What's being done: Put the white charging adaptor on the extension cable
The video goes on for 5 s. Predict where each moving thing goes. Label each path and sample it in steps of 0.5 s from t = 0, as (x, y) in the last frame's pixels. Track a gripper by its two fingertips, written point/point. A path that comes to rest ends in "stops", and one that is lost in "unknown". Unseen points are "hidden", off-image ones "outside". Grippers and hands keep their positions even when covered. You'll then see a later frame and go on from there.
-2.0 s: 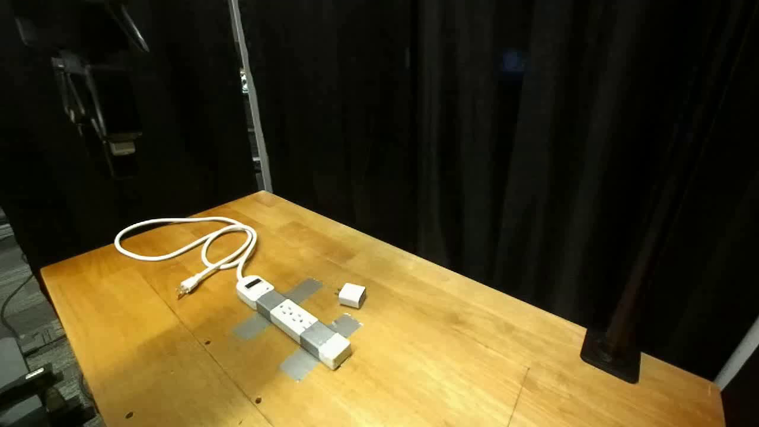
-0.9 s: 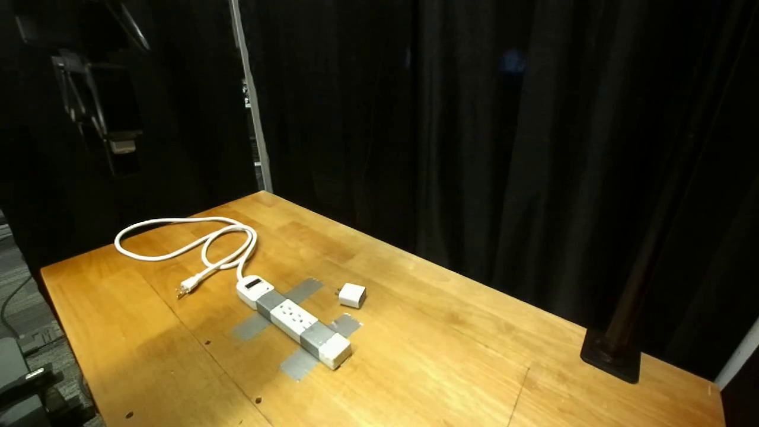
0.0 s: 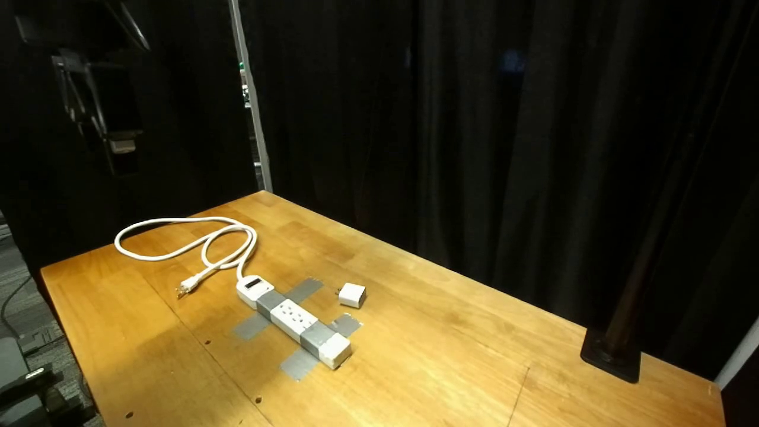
gripper: (130, 174)/(104, 157) (130, 174)/(104, 157) (130, 174)/(104, 157) (130, 175)/(104, 159) (146, 172)/(125, 159) (152, 167)/(146, 164) (160, 165)/(151, 160) (177, 154)/(151, 141) (178, 150)/(150, 138) (241, 170)/(193, 159) (303, 211)/(248, 204)

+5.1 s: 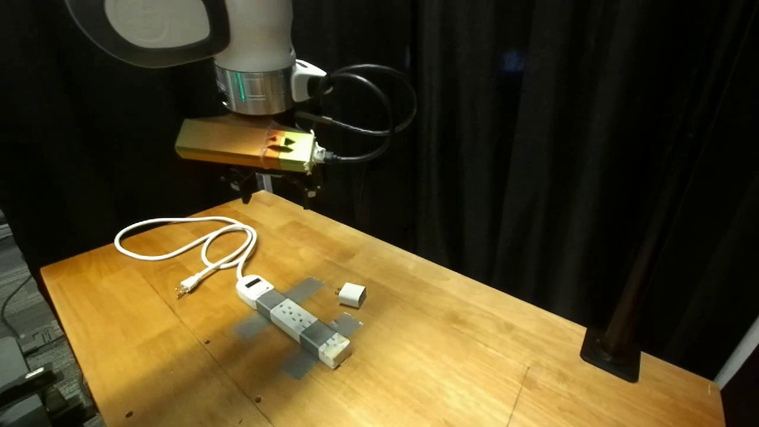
gripper: (306, 207)/(251, 203) (305, 206)/(254, 204) (313, 271)/(270, 275) (309, 299)/(276, 314) (345, 262)/(318, 279) (347, 260)/(320, 277) (360, 264)/(334, 282) (377, 272)/(352, 293) (373, 281)/(348, 304) (364, 290)/(347, 307) (362, 293)/(350, 306)

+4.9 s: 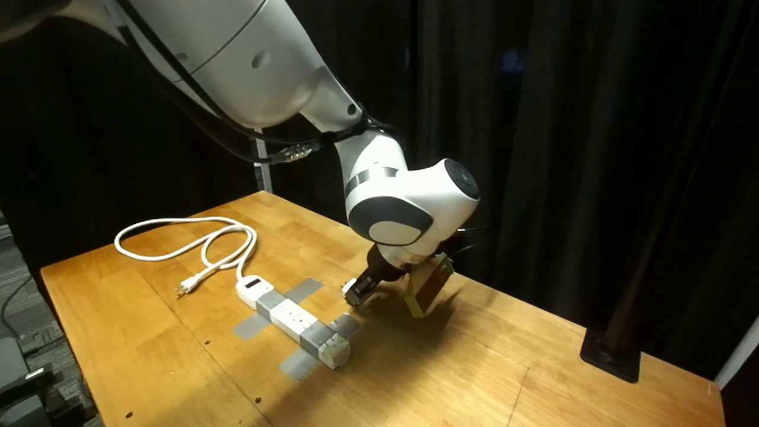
white charging adaptor: (355, 291) (368, 301) (362, 272) (344, 271) (322, 267) (301, 264) (291, 273) (291, 291) (302, 298) (308, 304) (307, 305)
gripper: (362, 292)/(349, 305) (375, 303)/(363, 315) (368, 275)/(357, 285) (356, 265)/(343, 278) (330, 273)/(315, 288) (308, 261)/(289, 275) (304, 271)/(283, 285) (303, 291)/(281, 304) (317, 296)/(296, 310) (321, 304)/(300, 319) (321, 304)/(300, 318)

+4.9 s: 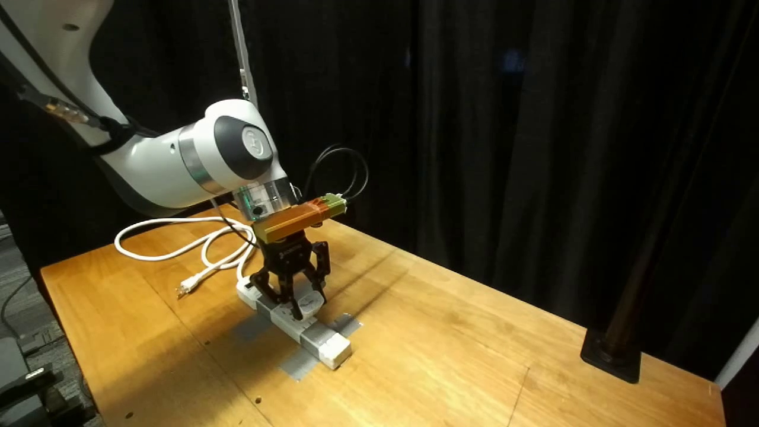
white charging adaptor: (308, 305) (303, 307) (300, 306) (300, 306) (300, 306) (300, 306) (300, 306) (298, 307) stops
gripper: (322, 304)/(301, 318) (316, 305)/(295, 319) (312, 306)/(291, 320) (313, 307)/(293, 321) (312, 305)/(292, 319) (311, 304)/(292, 318) (311, 304)/(292, 318) (309, 302)/(290, 316) (306, 302)/(287, 316) (305, 304)/(286, 318) (296, 304)/(272, 322)

